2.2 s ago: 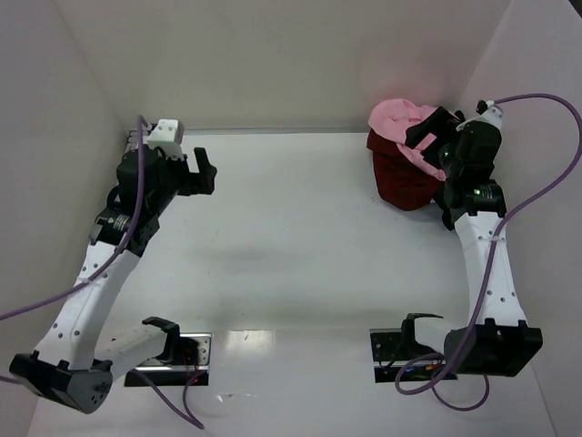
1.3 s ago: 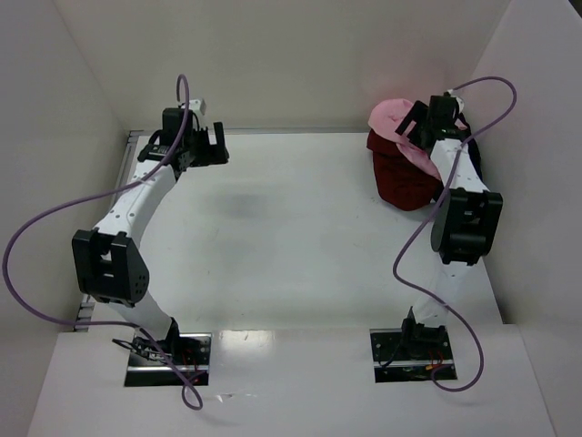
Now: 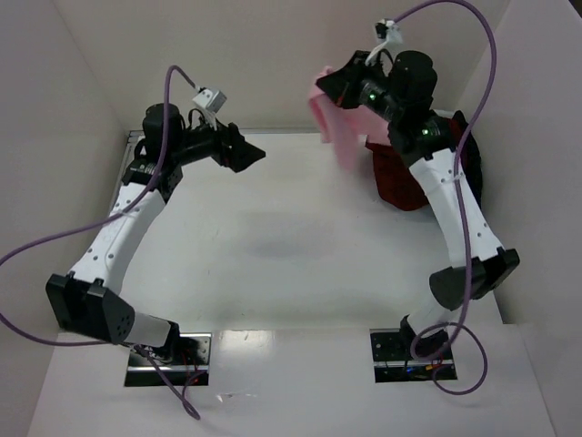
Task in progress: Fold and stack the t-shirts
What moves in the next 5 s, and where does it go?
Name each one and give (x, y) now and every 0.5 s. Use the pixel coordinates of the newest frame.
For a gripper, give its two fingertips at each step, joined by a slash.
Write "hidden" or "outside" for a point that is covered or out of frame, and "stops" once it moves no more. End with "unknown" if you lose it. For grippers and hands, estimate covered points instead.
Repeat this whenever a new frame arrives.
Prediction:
pink t-shirt: (350, 117) (271, 185) (252, 167) (273, 203) (301, 242) (306, 226) (306, 225) (306, 225) (306, 225) (303, 226) (295, 230)
robot's left gripper: (245, 138)/(264, 151) (241, 155)/(241, 155) (210, 150)/(210, 150) (221, 176)/(221, 176) (221, 202)/(246, 201) (228, 200)/(252, 196) (244, 197)/(265, 193) (253, 189)/(272, 185) (254, 185)/(266, 181) (262, 183)/(262, 183) (227, 183)/(227, 183)
robot's right gripper: (320, 80)/(320, 80) (312, 104)/(312, 104) (314, 139)/(314, 139) (344, 132)/(344, 132) (336, 190)/(336, 190) (338, 171)/(338, 171) (318, 200)/(318, 200) (313, 206)/(314, 206) (314, 211)/(315, 211) (314, 210)/(315, 210) (319, 212)/(321, 213)

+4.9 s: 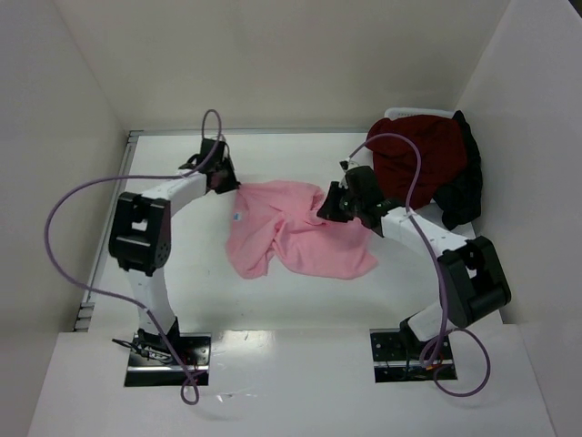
pink t-shirt: (298, 229) (277, 233) (271, 236) (271, 236) (271, 236) (271, 236) (271, 236) (270, 234) (267, 230) stops
robot's left gripper: (237, 186)/(237, 186) (195, 185)/(195, 185) (174, 193)/(202, 183) (219, 189)/(244, 185) (217, 189)/(242, 184) (218, 191)/(239, 187) (218, 199)/(237, 195) (226, 197)/(226, 197) (213, 165)/(213, 165) (205, 173)/(205, 173) (206, 174)/(206, 174)
robot's right gripper: (318, 213)/(320, 214) (315, 208)/(330, 211) (313, 206)/(337, 210) (314, 208)/(339, 213) (315, 208)/(340, 213) (315, 206)/(340, 212) (316, 206)/(341, 212) (318, 205)/(343, 211) (332, 205)/(356, 215) (328, 196)/(349, 204) (329, 192)/(343, 196)

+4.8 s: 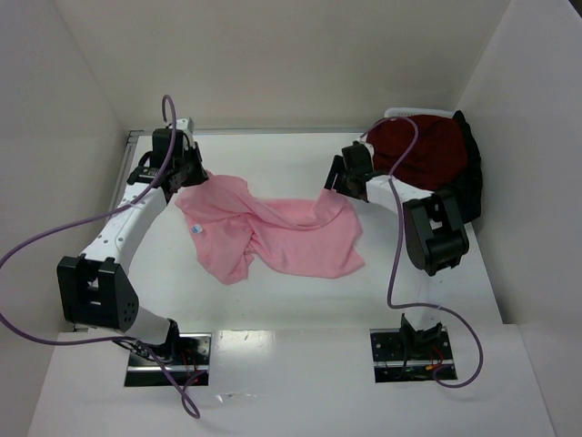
pink t-shirt: (266, 229) (266, 229) (265, 227) (261, 211) (262, 222) (268, 254) (272, 266) (271, 261) (269, 255) (268, 249) (268, 249)
robot's left gripper: (205, 174)/(205, 174) (207, 175)/(207, 175) (196, 166)/(196, 166) (144, 130)/(144, 130) (82, 184)/(82, 184) (164, 168)/(164, 168) (201, 178)/(201, 178) (209, 165)/(213, 164) (195, 160)/(215, 151) (201, 164)/(220, 156) (206, 165)/(223, 159)
robot's right gripper: (328, 185)/(346, 191) (333, 196)/(333, 196) (333, 169)/(333, 169) (388, 109)/(388, 109) (446, 166)/(446, 166) (370, 188)/(370, 188) (350, 200)/(350, 200) (346, 175)/(352, 181) (339, 162)/(354, 173) (346, 176)/(360, 187) (346, 192)/(356, 199)

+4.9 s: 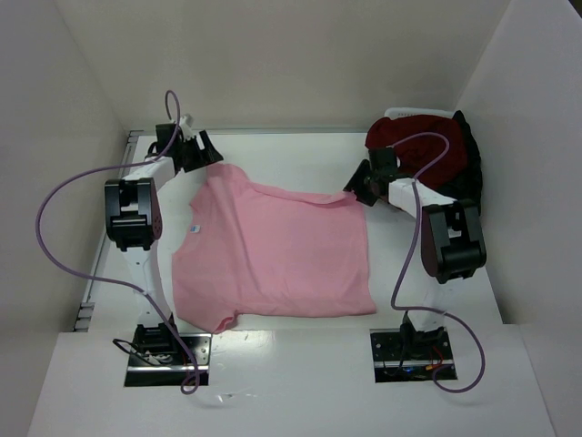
robot's left gripper: (205, 164)/(223, 158) (210, 167)/(225, 162) (211, 168)/(228, 162) (212, 166)/(228, 161) (205, 169)/(224, 164) (205, 172)/(222, 168) (217, 165)/(218, 165) (206, 155)/(225, 151) (207, 156)/(223, 153) (218, 156)/(220, 156) (210, 155)/(210, 155)
robot's right gripper: (346, 189)/(357, 198) (348, 191)/(350, 193) (347, 181)/(347, 181) (341, 176)/(348, 181) (341, 175)/(348, 180) (342, 176)/(350, 182) (343, 176)/(351, 182) (342, 176)/(351, 182) (344, 173)/(358, 183) (347, 175)/(363, 186) (351, 177)/(368, 186)

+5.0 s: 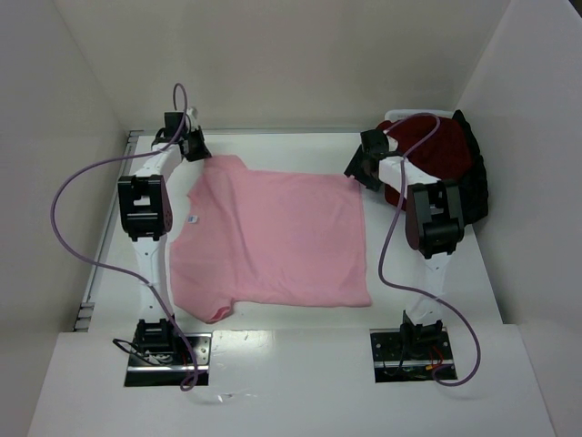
pink t-shirt: (267, 239) (264, 235) (262, 232) (262, 232) (265, 225) (267, 222) (268, 227) (268, 231) stops
robot's left gripper: (210, 155)/(210, 155) (205, 155)/(205, 155) (204, 148)/(204, 148) (205, 148)/(205, 148) (206, 146)/(206, 146) (204, 152)/(204, 152) (203, 167)/(203, 167) (198, 198)/(198, 198) (190, 195)/(193, 194) (184, 185)/(206, 180) (198, 191)/(213, 186)
robot's right gripper: (351, 177)/(368, 186) (346, 171)/(363, 180) (346, 166)/(358, 171) (348, 170)/(355, 172) (347, 163)/(347, 163) (346, 155)/(346, 155) (351, 174)/(351, 174) (355, 189)/(355, 189) (357, 190)/(357, 190) (345, 178)/(360, 186) (297, 155)/(312, 160)

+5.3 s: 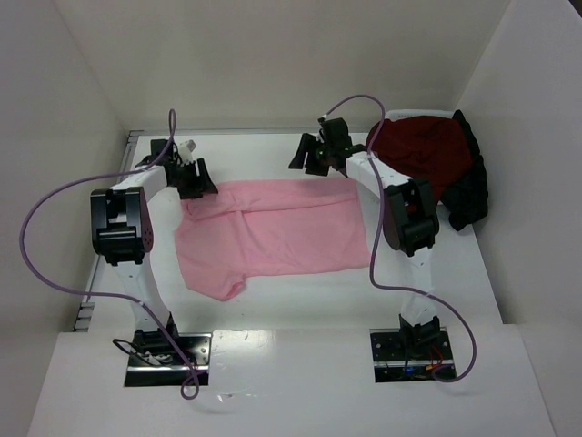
robot's left gripper: (203, 196)/(217, 191) (206, 203)/(214, 201) (213, 229)/(226, 226) (194, 190)/(209, 185) (208, 199)/(208, 199) (209, 211)/(209, 211) (214, 230)/(230, 227) (196, 202)/(214, 197) (206, 203)/(215, 201) (213, 208)/(213, 208) (211, 232)/(218, 230)
robot's right gripper: (290, 166)/(305, 171) (286, 171)/(300, 175) (286, 171)/(300, 175) (289, 179)/(304, 183) (291, 177)/(307, 181) (292, 179)/(307, 183) (293, 181)/(308, 185) (295, 182)/(311, 186) stops

